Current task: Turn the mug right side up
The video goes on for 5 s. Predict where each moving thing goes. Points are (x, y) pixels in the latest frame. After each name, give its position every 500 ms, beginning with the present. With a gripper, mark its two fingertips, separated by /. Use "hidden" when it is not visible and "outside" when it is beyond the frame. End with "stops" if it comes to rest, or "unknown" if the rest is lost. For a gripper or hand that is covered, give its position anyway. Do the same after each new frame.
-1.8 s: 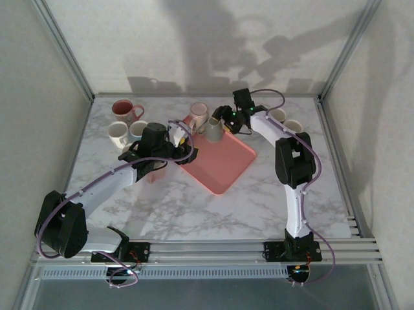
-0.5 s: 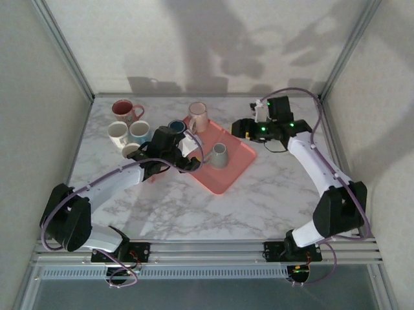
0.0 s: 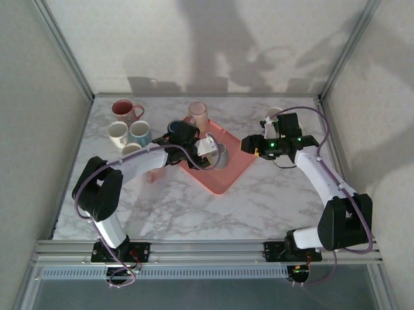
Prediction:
grey mug: (218, 156) (218, 156) (218, 156) (221, 158) (226, 153) (228, 144) (223, 128) (218, 124) (220, 122) (222, 120) (223, 120)
robot's left gripper: (204, 149)/(208, 161) (205, 150)/(209, 162) (207, 151)/(210, 159) (211, 155)/(211, 156) (214, 158)/(214, 158) (216, 148)/(216, 149) (216, 138)/(216, 138) (215, 136)/(215, 136) (218, 134)/(218, 134) (221, 134)/(221, 134) (222, 133)/(222, 133)
robot's right gripper: (241, 148)/(251, 151) (242, 149)/(252, 154) (243, 151)/(253, 155) (246, 151)/(255, 156) (249, 152)/(258, 157) (248, 153)/(257, 158) (246, 152)/(253, 156) (244, 148)/(248, 152) (230, 148)/(233, 151) (227, 143)/(230, 146) (225, 138)/(227, 140)

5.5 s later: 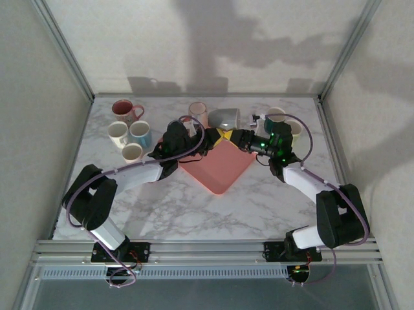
grey mug: (224, 120) (240, 127) (257, 135) (273, 142) (273, 148) stops
robot's left gripper: (224, 135)/(224, 135) (221, 140)/(225, 133) (200, 143)/(208, 141) (194, 145)/(205, 147) (191, 146)/(203, 150) (190, 149)/(202, 152) (189, 148)/(201, 152) (182, 145)/(196, 148) (180, 138)/(193, 136) (176, 139)/(186, 137) (178, 138)/(186, 135)
robot's right gripper: (225, 135)/(226, 136) (227, 136)/(228, 137) (245, 146)/(247, 146) (270, 157)/(273, 157) (273, 159)/(276, 159) (271, 160)/(274, 160) (268, 157)/(278, 157) (271, 156)/(285, 158) (264, 157)/(277, 159) (259, 153)/(272, 156) (257, 153)/(270, 155)

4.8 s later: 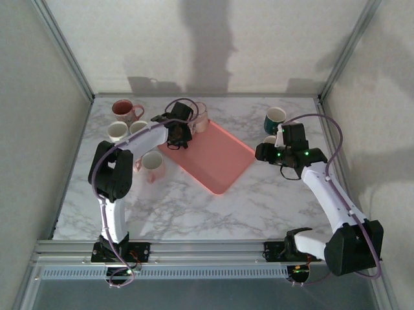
dark blue mug: hidden hidden hidden hidden hidden hidden (199, 114) (208, 112) (217, 109) (217, 109) (239, 118)
robot's left gripper: (177, 138)/(186, 136) (179, 141)/(185, 139) (179, 141)/(182, 140) (179, 141)/(181, 140) (177, 130)/(179, 129) (186, 121)/(188, 120) (199, 125)/(200, 124) (211, 122)/(212, 121) (215, 123)/(216, 122) (214, 124)/(216, 121) (205, 131)/(216, 130)
robot's right gripper: (258, 153)/(271, 155) (257, 152)/(269, 155) (259, 151)/(271, 154) (257, 151)/(269, 154) (254, 150)/(265, 154) (244, 145)/(251, 149) (237, 134)/(239, 139) (224, 130)/(224, 136) (220, 123)/(219, 129) (219, 124)/(219, 124) (240, 132)/(241, 133)

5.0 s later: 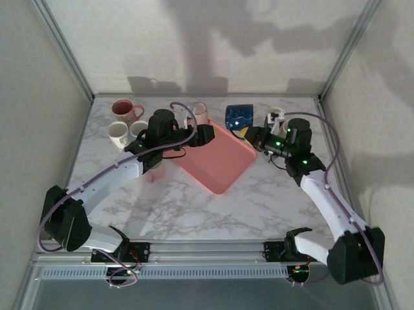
dark blue mug: (239, 118) hidden hidden hidden (291, 160) stops
robot's left gripper: (205, 131)/(216, 130) (199, 131)/(210, 137) (196, 137)/(208, 144) (193, 138)/(205, 146) (188, 137)/(202, 142) (181, 130)/(196, 133) (183, 118)/(195, 120) (189, 123)/(197, 125) (191, 125)/(196, 127) (191, 128)/(194, 129) (193, 124)/(196, 125)
robot's right gripper: (241, 132)/(242, 133) (285, 161)/(287, 163) (301, 165)/(303, 166) (294, 162)/(297, 163) (290, 167)/(293, 167) (286, 162)/(298, 166) (277, 151)/(291, 156) (275, 150)/(288, 155) (273, 146)/(287, 152) (272, 144)/(284, 150) (268, 144)/(279, 149)

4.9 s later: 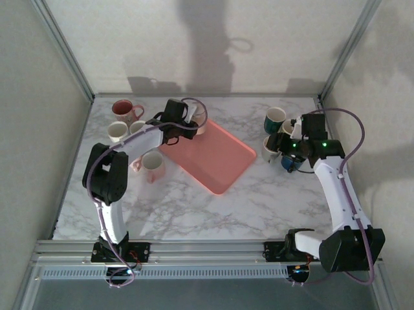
tall pale pink mug: (197, 119) (197, 105) (196, 100) (195, 103) (200, 103) (205, 102) (207, 100) (210, 99) (211, 101) (220, 108) (235, 118)
robot's left gripper: (192, 126)/(195, 127) (193, 115)/(196, 116) (196, 106)/(199, 106) (204, 101)/(205, 101) (209, 100)/(210, 100) (215, 99)/(216, 98) (215, 95)/(215, 95) (212, 94)/(211, 93) (206, 104)/(208, 101) (180, 117)/(191, 118) (176, 125)/(191, 131)
robot's right gripper: (269, 144)/(282, 150) (257, 142)/(265, 147) (251, 131)/(254, 135) (238, 124)/(239, 130) (232, 125)/(235, 130) (218, 123)/(219, 129) (221, 112)/(219, 116) (222, 107)/(220, 109) (220, 106)/(220, 106) (230, 104)/(230, 104) (239, 119)/(239, 119)

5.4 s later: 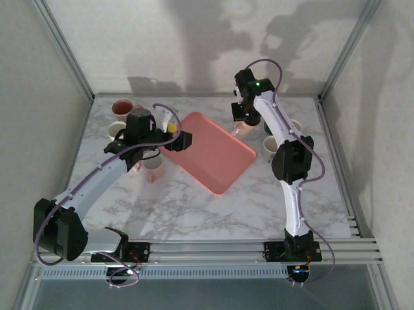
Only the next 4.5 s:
robot's left gripper: (177, 128)/(192, 135) (176, 128)/(192, 135) (173, 127)/(190, 134) (169, 128)/(186, 135) (164, 127)/(182, 133) (112, 123)/(135, 119) (101, 152)/(123, 144) (103, 151)/(124, 144) (109, 151)/(131, 145) (110, 150)/(132, 145)
robot's right gripper: (241, 119)/(242, 119) (242, 123)/(243, 122) (238, 123)/(247, 120) (242, 128)/(256, 125) (243, 138)/(261, 136) (271, 125)/(294, 127) (285, 136)/(307, 141) (284, 135)/(307, 139) (284, 141)/(305, 145) (278, 144)/(300, 148)

